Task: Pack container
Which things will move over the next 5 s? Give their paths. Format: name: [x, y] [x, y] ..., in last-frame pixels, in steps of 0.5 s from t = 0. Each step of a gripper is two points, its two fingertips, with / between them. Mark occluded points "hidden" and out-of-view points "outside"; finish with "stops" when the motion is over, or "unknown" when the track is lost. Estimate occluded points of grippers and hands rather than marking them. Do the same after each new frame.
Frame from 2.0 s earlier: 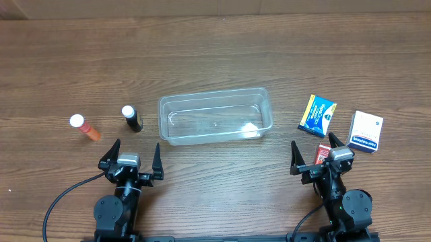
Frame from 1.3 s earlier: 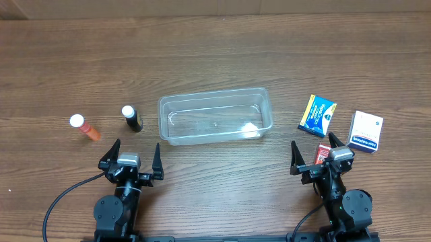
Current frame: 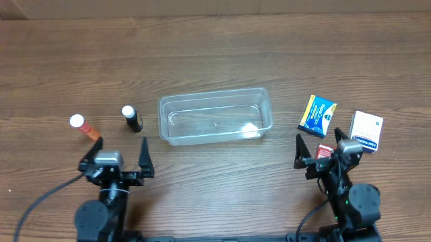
dark bottle with white cap: [132, 119] [132, 119] [132, 119] [132, 119] [132, 119] [133, 119] hidden hidden [170, 113] [167, 112] [165, 112]
robot's left gripper: [101, 137]/[144, 138] [98, 125]/[142, 124] [86, 125]/[128, 115] [107, 121]/[140, 113] [128, 118]/[147, 115] [132, 118]/[141, 116] [160, 97]/[170, 97] [178, 114]/[187, 112] [167, 111]/[177, 109] [160, 112]/[185, 108] [114, 86]/[155, 73]
robot's right gripper: [298, 135]/[336, 129] [290, 103]/[328, 100] [319, 104]/[356, 112] [312, 106]/[347, 115] stops

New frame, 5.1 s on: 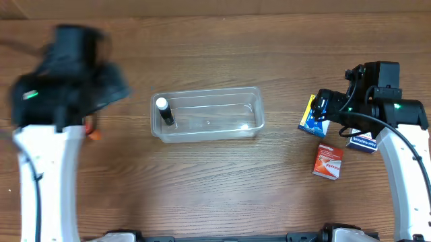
orange tube with white cap: [86, 128] [86, 128] [85, 128] [96, 121] [146, 101] [165, 122] [166, 125] [164, 127] stops
robot's left gripper: [75, 103]/[118, 83] [60, 139]/[91, 115] [78, 130]/[89, 122] [86, 133]/[93, 128] [147, 110]/[156, 108] [165, 123]/[172, 121] [166, 126]/[173, 125] [163, 128]/[170, 126] [155, 129]/[174, 125] [145, 104]/[171, 99] [87, 70]/[129, 62]
robot's right gripper: [312, 105]/[347, 114] [312, 105]/[347, 114] [312, 106]/[347, 114] [312, 106]/[347, 114] [312, 105]/[347, 114] [312, 105]/[347, 114] [312, 105]/[347, 114] [312, 105]/[347, 114] [312, 105]/[347, 114] [312, 106]/[347, 115] [332, 73]/[370, 86]

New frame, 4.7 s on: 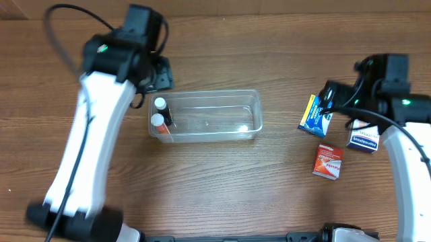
blue and yellow VapoDrops box: [317, 116] [317, 116] [317, 116] [318, 117] [311, 114] [267, 93] [239, 110] [239, 114] [238, 117] stops
robot's left gripper: [137, 87]/[165, 81] [92, 69]/[138, 61] [101, 68]/[145, 61] [101, 68]/[145, 61] [101, 68]/[145, 61] [101, 69]/[146, 62] [101, 71]/[146, 64] stops
robot's right gripper: [321, 96]/[357, 106] [317, 91]/[350, 103] [310, 103]/[341, 115] [304, 115]/[334, 126] [309, 119]/[331, 128] [251, 98]/[276, 97] [227, 114]/[250, 112] [227, 114]/[249, 112] [224, 117]/[255, 114] [326, 60]/[368, 74] [367, 116]/[404, 133]

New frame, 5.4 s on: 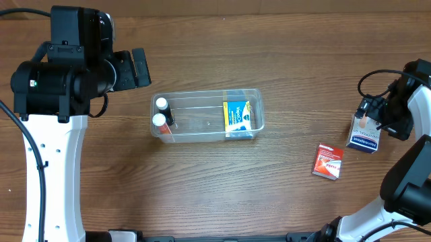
white and navy Hansaplast box: [365, 132] [365, 132] [365, 132] [366, 132] [309, 109] [246, 100] [214, 115] [213, 118] [210, 120] stops
robot's right gripper: [362, 118]/[397, 134] [358, 118]/[394, 129] [351, 132]/[386, 141] [357, 131]/[381, 138] [329, 85]/[353, 87] [222, 100]/[243, 98] [203, 118]/[222, 117] [201, 121]/[222, 120] [199, 121]/[224, 119] [253, 84]/[288, 90] [314, 122]/[353, 140]

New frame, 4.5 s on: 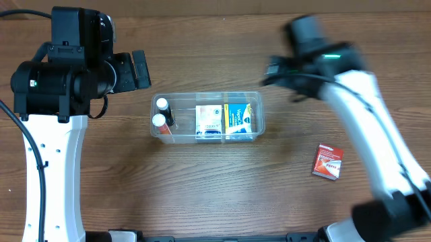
red Panadol box: [328, 161] [328, 161] [328, 161] [328, 161] [328, 161] [327, 162] [328, 158] [288, 131] [251, 110] [245, 113] [244, 115]
robot's right gripper: [270, 79]/[306, 88] [314, 125]/[352, 143] [322, 141]/[354, 163] [315, 151]/[346, 170] [313, 148]/[342, 166] [314, 156]/[337, 170] [318, 154]/[337, 165] [276, 98]/[298, 102] [235, 110]/[254, 109] [233, 113]/[253, 112] [235, 85]/[269, 86]

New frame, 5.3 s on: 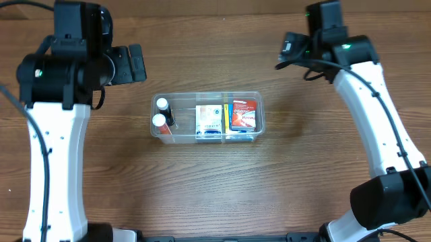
robot's left gripper: [93, 67]/[139, 62] [82, 92]/[125, 86] [80, 141]/[126, 136] [78, 144]/[125, 138] [78, 144]/[125, 138] [79, 144]/[125, 138] [79, 144]/[125, 138] [79, 144]/[125, 138] [81, 154]/[126, 147] [92, 156]/[134, 151] [100, 138]/[140, 137]
robot's right gripper: [290, 50]/[327, 57] [311, 70]/[351, 80] [318, 126]/[357, 137] [314, 126]/[352, 137] [318, 124]/[358, 134] [316, 130]/[354, 129] [303, 138]/[340, 136] stops

